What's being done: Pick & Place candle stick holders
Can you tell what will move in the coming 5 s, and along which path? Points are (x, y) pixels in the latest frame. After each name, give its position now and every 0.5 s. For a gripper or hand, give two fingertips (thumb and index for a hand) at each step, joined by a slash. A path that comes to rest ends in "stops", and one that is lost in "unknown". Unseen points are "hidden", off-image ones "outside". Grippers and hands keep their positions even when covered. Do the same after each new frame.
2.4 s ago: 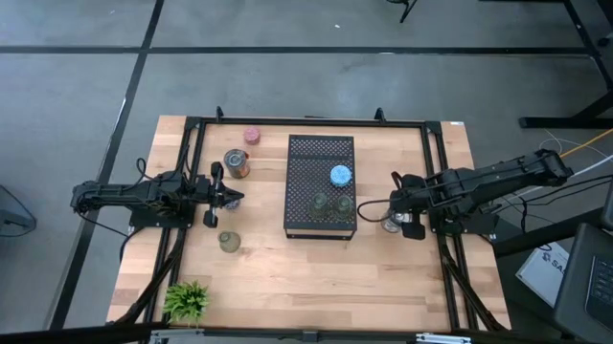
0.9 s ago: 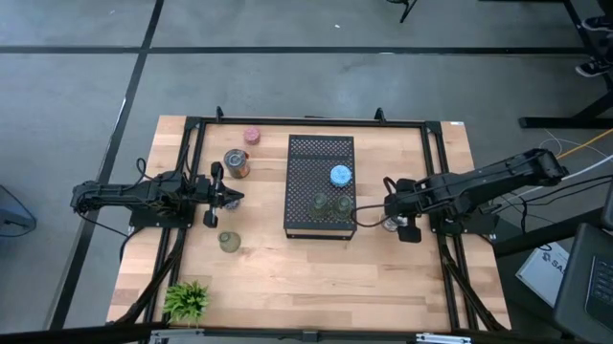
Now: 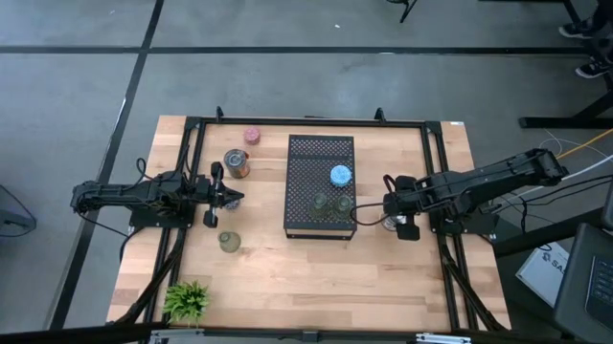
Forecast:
clear glass candle holder: (392, 220) (392, 220) (392, 220) (392, 220) (392, 220) (392, 220) (396, 217) (401, 206) (394, 183) (383, 157) (371, 138)
robot's right gripper: (394, 226)/(394, 202) (394, 225)/(394, 200) (394, 225)/(395, 201) (394, 225)/(395, 201) (394, 226)/(395, 202) (394, 224)/(395, 203) (399, 222)/(402, 201) (401, 214)/(405, 193) (399, 187)/(409, 167) (381, 156)/(391, 136) (367, 143)/(376, 123)

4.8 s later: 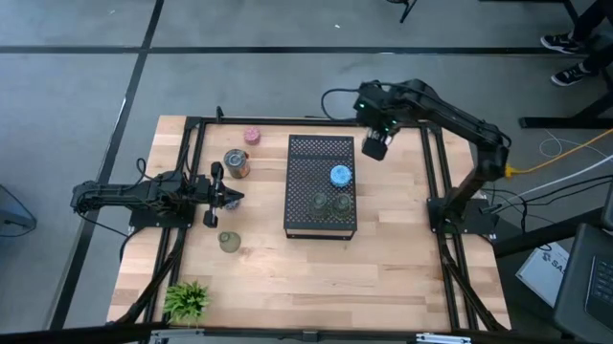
clear glass candle holder: (374, 141) (365, 134) (358, 136) (343, 140) stops
robot's right gripper: (372, 145)/(381, 125) (361, 139)/(369, 118) (357, 139)/(363, 118) (344, 144)/(348, 122) (336, 148)/(340, 126) (336, 148)/(340, 126) (336, 148)/(340, 126) (336, 148)/(341, 124) (334, 144)/(340, 118) (332, 156)/(337, 129) (340, 165)/(342, 144)

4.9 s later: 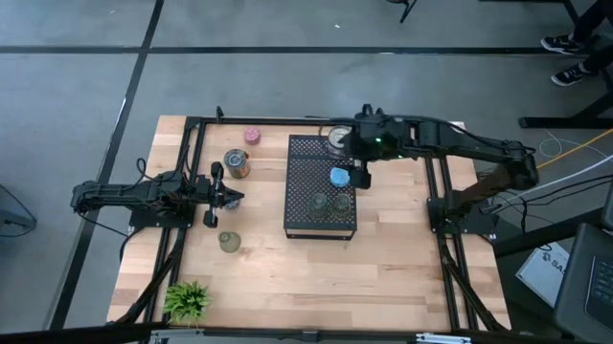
robot's right gripper: (336, 166)/(339, 143) (359, 161)/(361, 146) (383, 170)/(384, 164) (387, 197)/(386, 192) (382, 200)/(382, 198) (381, 204)/(381, 203) (383, 200)/(383, 200) stops

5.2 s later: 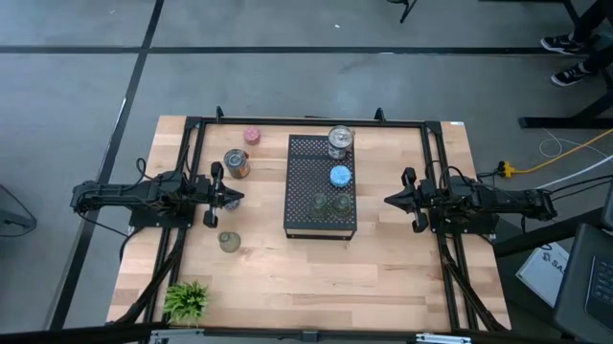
robot's left gripper: (244, 196)/(244, 196) (244, 196)/(244, 196) (244, 196)/(244, 196) (244, 196)/(244, 196) (244, 196)/(244, 196) (244, 196)/(244, 196) (240, 191)/(240, 191) (236, 179)/(236, 179) (250, 169)/(250, 170) (268, 157)/(268, 157) (283, 146)/(284, 152)

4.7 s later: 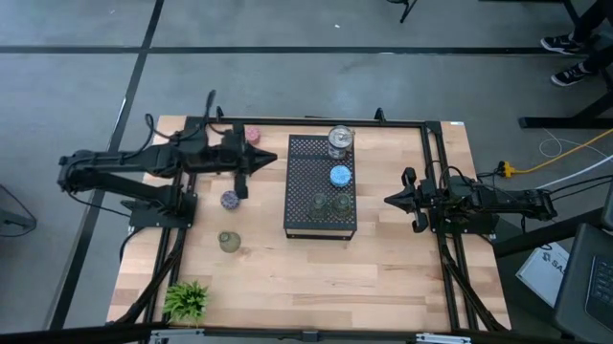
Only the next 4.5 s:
human hand: outside outside outside outside outside outside outside (218, 342)/(199, 331) (235, 341)/(212, 318) (245, 339)/(221, 312)
robot's left gripper: (277, 155)/(277, 156) (280, 139)/(283, 148) (265, 123)/(274, 136) (258, 116)/(271, 131) (254, 115)/(269, 132) (259, 107)/(276, 120) (254, 115)/(272, 125) (249, 123)/(268, 132) (245, 126)/(264, 135) (244, 129)/(262, 138)

